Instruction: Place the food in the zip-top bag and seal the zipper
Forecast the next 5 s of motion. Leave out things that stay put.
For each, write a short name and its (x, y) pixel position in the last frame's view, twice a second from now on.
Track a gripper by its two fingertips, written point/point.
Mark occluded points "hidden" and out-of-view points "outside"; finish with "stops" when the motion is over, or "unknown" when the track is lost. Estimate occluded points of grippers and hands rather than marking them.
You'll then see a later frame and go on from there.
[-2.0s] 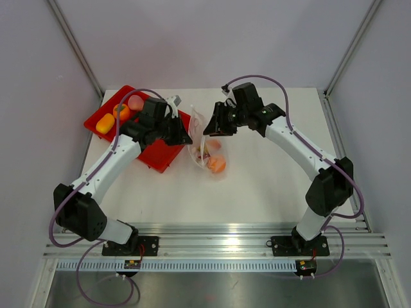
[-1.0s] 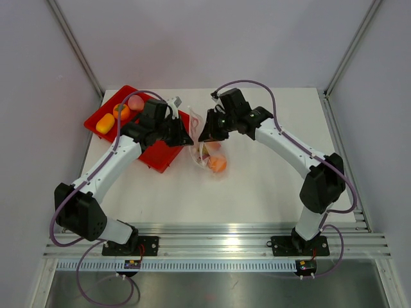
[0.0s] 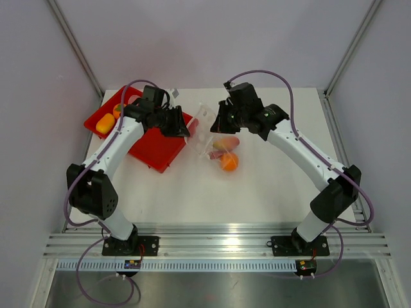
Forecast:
clear zip-top bag: (214, 139) (207, 140) (202, 140) stops
pink peach: (136, 103) hidden hidden (136, 103) (136, 103) (136, 103) (138, 104) (141, 106) (143, 109) stops
plain orange: (229, 162) (219, 161) (212, 160) stops
red-green mango: (226, 143) (212, 144) (202, 144) stops
robot's left gripper: (184, 135)/(189, 134) (171, 122)/(186, 120) (141, 118)/(153, 110) (119, 129)/(137, 118) (104, 129)/(123, 120) (104, 126)/(121, 124) (100, 126)/(117, 127) (103, 124)/(119, 125) (114, 119)/(129, 120) (126, 105)/(140, 101) (131, 113)/(149, 110)
robot's right gripper: (212, 130)/(212, 130) (207, 132)/(207, 132) (205, 133)/(205, 133) (205, 130)/(205, 130) (205, 131)/(205, 131) (205, 132)/(205, 132) stops

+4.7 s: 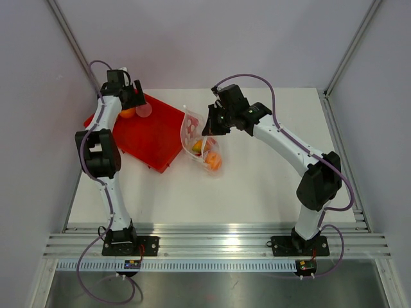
pink peach: (144, 109) (144, 109) (146, 110) (155, 114) (158, 115) (156, 111) (154, 100) (160, 93) (173, 102) (189, 126) (200, 150)
robot's left gripper: (129, 107)/(145, 103) (132, 112)/(148, 110) (136, 109)/(153, 107) (149, 110)/(165, 111) (150, 113)/(167, 115) (151, 118)/(165, 119) (146, 106)/(162, 107) (147, 99)/(164, 100) (173, 117)/(190, 124) (175, 129)/(194, 138) (150, 117)/(170, 115)

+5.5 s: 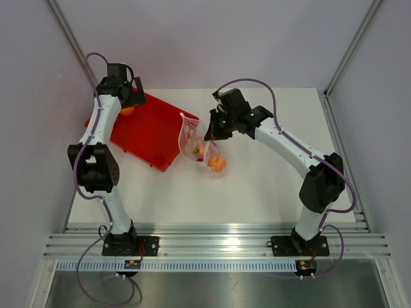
orange fruit with green stem: (127, 108) (127, 108) (127, 108) (128, 108) (130, 108) (135, 109) (142, 116) (148, 121) (159, 115) (170, 125) (180, 134)
robot's left gripper: (120, 108)/(141, 103) (114, 107)/(133, 103) (117, 105)/(136, 102) (119, 106)/(138, 104) (119, 106)/(137, 105) (125, 107)/(141, 105) (137, 112)/(152, 113) (141, 118)/(157, 118) (153, 110)/(170, 112) (179, 116)/(195, 123) (175, 121)/(195, 128)
robot's right gripper: (206, 139)/(206, 139) (207, 139)/(207, 139) (208, 140)/(208, 140) (210, 141)/(210, 141) (211, 140)/(211, 140) (210, 140)/(210, 140) (210, 140)/(210, 140) (209, 143)/(209, 143) (203, 133)/(203, 133) stops

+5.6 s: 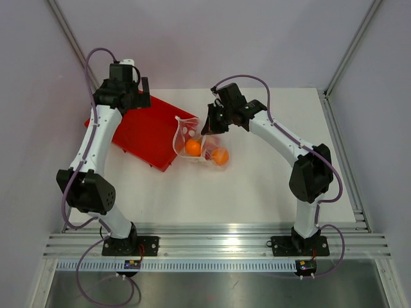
robot's left gripper: (122, 105)/(146, 103) (112, 113)/(133, 117) (113, 114)/(132, 121) (105, 112)/(124, 118) (103, 115)/(120, 120) (105, 116)/(121, 121) (110, 115)/(126, 119) (114, 108)/(132, 114) (110, 114)/(127, 121) (109, 115)/(126, 120) (119, 114)/(135, 120)

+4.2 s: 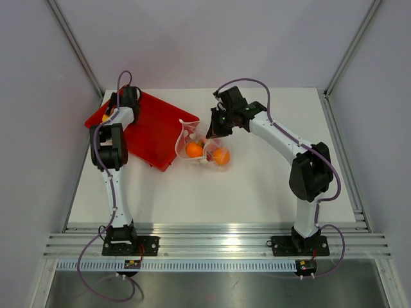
clear zip-top bag: (202, 146) (202, 147) (203, 147) (203, 147) (203, 147) (203, 147) (203, 148) (205, 149) (209, 150) (213, 152) (214, 152)
orange fruit with green stem: (194, 150) (193, 151) (193, 152) (193, 152) (193, 152) (193, 153) (194, 153) (196, 155) (200, 156) (204, 157) (206, 158)
yellow mango: (111, 115) hidden hidden hidden hidden (143, 123) (158, 132) (185, 140) (198, 148) (207, 157) (214, 159)
plain orange: (221, 157) (221, 157) (222, 156) (222, 156) (222, 156) (222, 156) (222, 156) (223, 156) (227, 157) (232, 157) (234, 157)
robot's left gripper: (107, 115)/(124, 121) (116, 115)/(132, 120) (117, 111)/(134, 117) (117, 114)/(130, 118) (128, 118)/(139, 121) (131, 126)/(144, 126) (147, 143)/(161, 145) (176, 154)/(188, 157) (184, 149)/(203, 153) (165, 130)/(188, 131) (169, 160)/(187, 161)
robot's right gripper: (208, 137)/(208, 137) (207, 140)/(207, 140) (208, 139)/(208, 139) (209, 139)/(209, 139) (208, 139)/(208, 139) (208, 141)/(208, 141) (208, 141)/(208, 141) (208, 141)/(208, 141) (213, 143)/(213, 143) stops

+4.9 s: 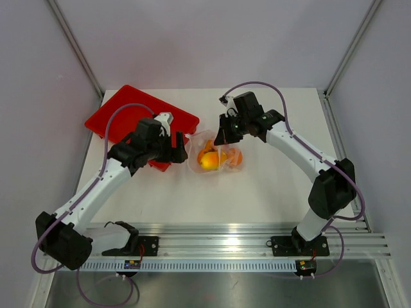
clear zip-top bag: (214, 152) (214, 151) (215, 151) (217, 151) (217, 149) (217, 148) (217, 148) (217, 149) (217, 153) (218, 159) (220, 162)
orange fruit with green stem: (205, 158) (206, 159) (207, 158) (210, 158) (213, 156) (212, 154) (210, 153) (211, 155) (210, 158) (211, 165) (212, 167)
yellow mango: (213, 160) (217, 158) (218, 158) (222, 158) (226, 158) (228, 160) (228, 162) (228, 164) (229, 167) (229, 177) (232, 178)
plain orange: (234, 157) (234, 157) (235, 158) (234, 161) (232, 163) (231, 165) hidden hidden hidden (232, 182) (234, 183)
red-green mango: (211, 146) (211, 145) (212, 144) (213, 144) (213, 146) (214, 147) (215, 146) (216, 147) (217, 150) (222, 159) (222, 160)
robot's left gripper: (168, 154)/(187, 155) (180, 163)/(194, 164) (194, 159)/(195, 159) (201, 150)/(201, 150) (205, 146)/(205, 146) (206, 142)/(206, 142) (208, 138)/(208, 138) (203, 138)/(212, 137) (168, 127)/(182, 136) (185, 132)/(192, 146) (199, 126)/(200, 141)
robot's right gripper: (216, 143)/(216, 143) (216, 142)/(216, 142) (216, 142)/(216, 142) (217, 142)/(217, 142) (218, 143)/(225, 141) (216, 155)/(230, 148) (215, 164)/(231, 153) (225, 155)/(225, 155) (228, 161)/(228, 161) (228, 161)/(228, 161) (231, 165)/(231, 165)

